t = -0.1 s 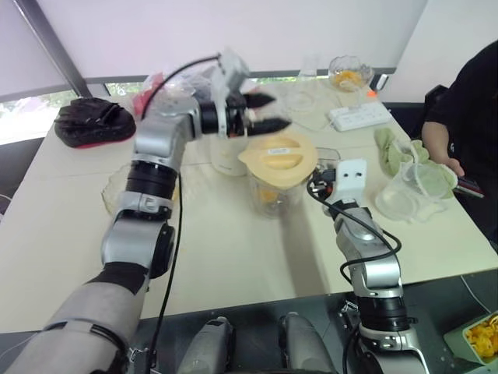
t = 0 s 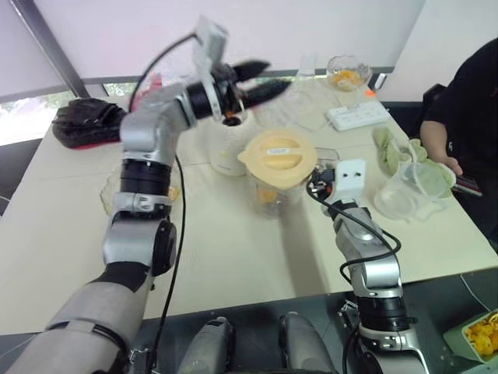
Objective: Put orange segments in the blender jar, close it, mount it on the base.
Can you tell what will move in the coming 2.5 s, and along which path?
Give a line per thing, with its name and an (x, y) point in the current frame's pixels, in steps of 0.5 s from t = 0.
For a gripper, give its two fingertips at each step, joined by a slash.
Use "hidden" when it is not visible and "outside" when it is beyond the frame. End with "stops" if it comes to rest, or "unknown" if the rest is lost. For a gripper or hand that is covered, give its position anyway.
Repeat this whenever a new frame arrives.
clear blender jar with yellow lid: (279, 173) (285, 119) (292, 65) (272, 39) (249, 55) (225, 70)
left gripper: (271, 64)/(292, 83) (235, 110)/(260, 126) (199, 155)/(228, 169) (184, 175)/(215, 187) (183, 177)/(214, 190) (183, 179)/(214, 192)
right gripper: (321, 164)/(332, 162) (330, 108)/(341, 107) (339, 53)/(350, 52) (319, 30)/(329, 30) (290, 47)/(301, 47) (261, 65)/(272, 63)

